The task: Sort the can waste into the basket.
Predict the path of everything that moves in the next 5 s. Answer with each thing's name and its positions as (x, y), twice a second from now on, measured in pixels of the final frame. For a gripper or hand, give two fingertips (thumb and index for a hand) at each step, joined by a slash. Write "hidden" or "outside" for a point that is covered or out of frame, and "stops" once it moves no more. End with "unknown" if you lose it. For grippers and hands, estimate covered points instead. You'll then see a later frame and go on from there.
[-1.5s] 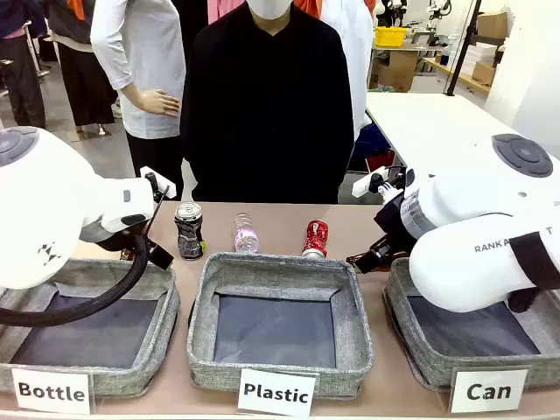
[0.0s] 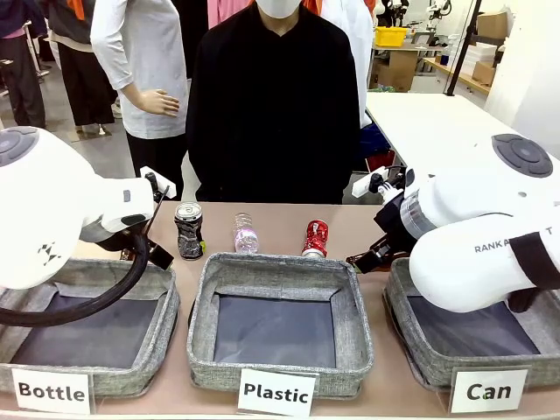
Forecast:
large clear plastic bottle: hidden hidden (435, 227) (435, 227) (435, 227) (435, 227) (435, 227) (435, 227) (435, 220) (355, 212) (300, 270)
hand on the right: outside outside outside outside outside outside (374, 172)/(385, 180) (400, 213)/(437, 212) (409, 214)/(450, 211) (339, 195)/(384, 215) (290, 241)/(308, 259)
robot's left gripper: (168, 267)/(135, 245) (186, 259)/(154, 238) (121, 210)/(109, 205) outside outside outside stops
robot's right gripper: (388, 244)/(359, 266) (390, 241)/(359, 260) (437, 225)/(414, 210) outside outside outside outside/(544, 182) (458, 199)/(424, 167) outside outside outside

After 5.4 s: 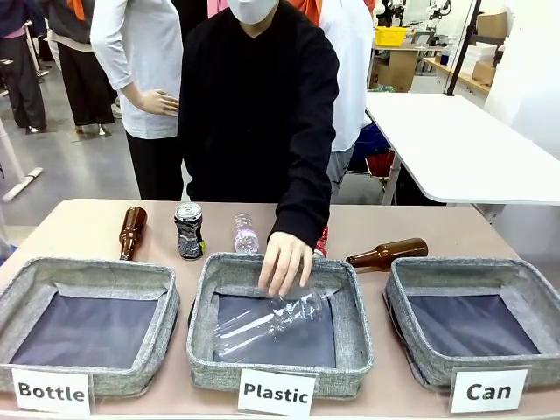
brown glass bottle: (389, 254) (389, 254) (389, 254) (389, 254) (389, 254) (381, 247) (341, 211) (301, 176) (256, 156) (188, 196) (120, 235)
hand on the left: outside outside outside outside outside outside outside outside (254, 145)/(247, 164) (197, 185)/(176, 199) (139, 225)/(104, 233)
hand on the right: (264, 275)/(261, 290) (284, 155)/(287, 159) outside outside (309, 206)/(316, 207) (349, 218)/(356, 220) (324, 190)/(325, 198) (299, 162)/(294, 176) (279, 140)/(270, 158) outside outside
robot's right gripper: outside (527, 198)/(493, 167) (503, 207)/(467, 180) (476, 214)/(439, 190) (384, 207)/(343, 189) (395, 210)/(355, 188) outside/(526, 227) outside outside/(548, 250) (496, 265)/(460, 223) (425, 224)/(384, 195)

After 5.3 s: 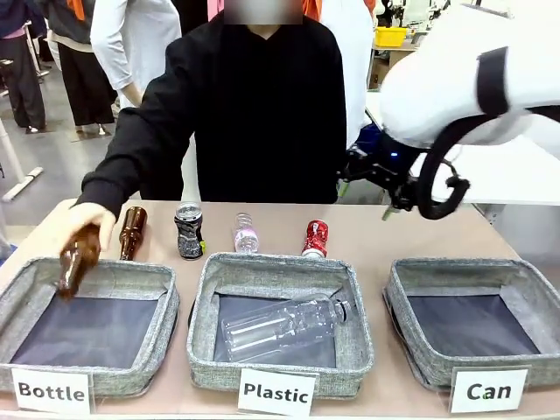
brown glass bottle: (79, 259) (79, 309) (85, 321) (79, 325) (67, 328) (59, 330) stops
crushed red can: (315, 240) (315, 240) (315, 240) (315, 240) (315, 240) (310, 240) (308, 237) (350, 224) (422, 219) (506, 265) (507, 255)
hand on the left: (104, 249)/(61, 254) (98, 286)/(63, 304) (103, 262)/(82, 281) (125, 181)/(129, 200) outside outside outside outside outside (260, 184)/(257, 193) (259, 238)/(251, 241)
robot's right gripper: (387, 217)/(347, 194) (338, 224)/(303, 207) (321, 236)/(290, 222) (326, 242)/(294, 231) (325, 244)/(300, 236) (315, 243)/(310, 241) (319, 242)/(310, 239) (336, 226)/(327, 223) (432, 224)/(420, 221) (486, 265)/(477, 268) (489, 256)/(484, 263)

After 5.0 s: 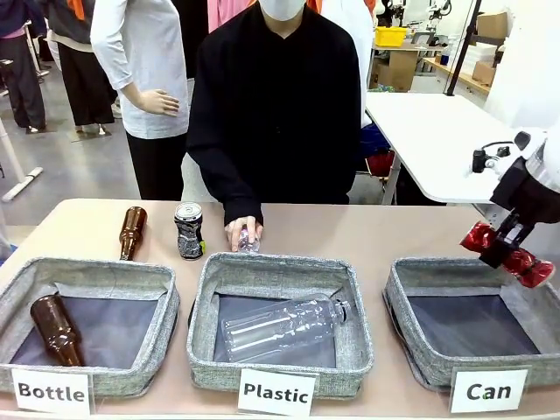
crushed red can: (507, 255) (485, 284) (458, 321) stops
small plastic bottle with pink label: (247, 238) (256, 241) (265, 245) (263, 292) (267, 304) stops
brown glass bottle: (132, 234) (132, 234) (132, 234) (132, 234) (132, 234) (132, 234) (132, 234) (132, 234) (132, 234) (132, 234) (129, 219)
hand on the left: (259, 238)/(251, 241) (265, 235)/(260, 246) (271, 231)/(272, 251) (270, 256)/(273, 277) (277, 181)/(280, 193) (252, 157)/(255, 164) (244, 157)/(248, 165) (236, 159)/(238, 167) (200, 166)/(198, 175) (161, 215)/(141, 218) (144, 224)/(112, 223)
robot's left gripper: outside outside outside outside outside outside outside outside outside (11, 152)/(16, 174) (47, 174)/(36, 192)
robot's right gripper: (489, 256)/(484, 263) (498, 247)/(478, 271) (496, 250)/(478, 272) (491, 262)/(466, 274) (494, 271)/(493, 241) (486, 232)/(510, 182) (486, 243)/(504, 194) stops

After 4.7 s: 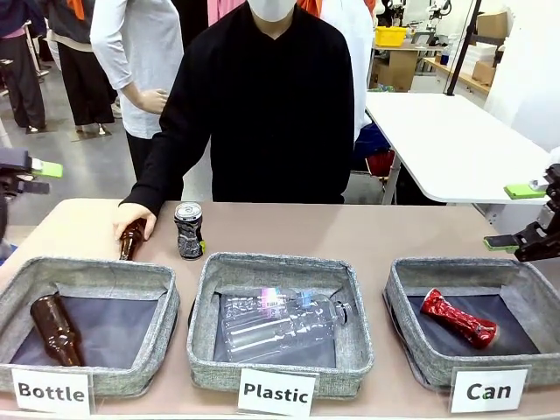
brown glass bottle: (132, 234) (127, 210) (109, 235) (117, 309) (118, 321) stops
hand on the left: (146, 238)/(117, 239) (142, 214)/(109, 212) (127, 235)/(88, 241) (132, 298)/(97, 319) (131, 260)/(106, 283) (181, 216)/(165, 226) outside outside outside outside outside
robot's left gripper: (56, 169)/(46, 184) outside outside outside outside outside outside (85, 178)/(70, 188) (121, 212)/(111, 211) (120, 212)/(109, 212) (132, 222)/(133, 210)

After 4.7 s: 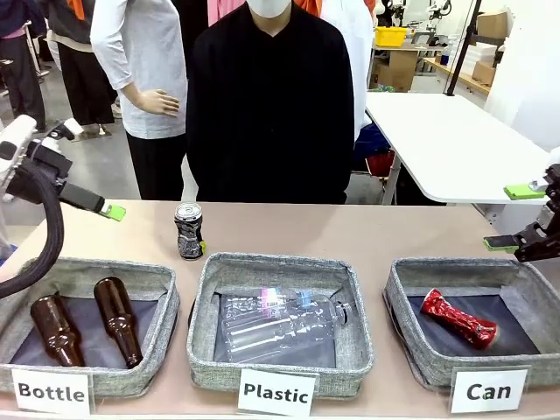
dented black can: (190, 231) (190, 231) (190, 231) (190, 231) (190, 231) (190, 231) (190, 231) (185, 223) (148, 205) (104, 208) (80, 228)
robot's left gripper: (122, 217)/(114, 212) (138, 229)/(144, 215) (158, 242)/(169, 225) (171, 243)/(181, 228) (183, 240)/(192, 223) (191, 245)/(200, 227) (201, 249)/(210, 235) (199, 242)/(205, 234) (159, 212)/(167, 206) (88, 237)/(99, 230) (92, 241)/(104, 233)

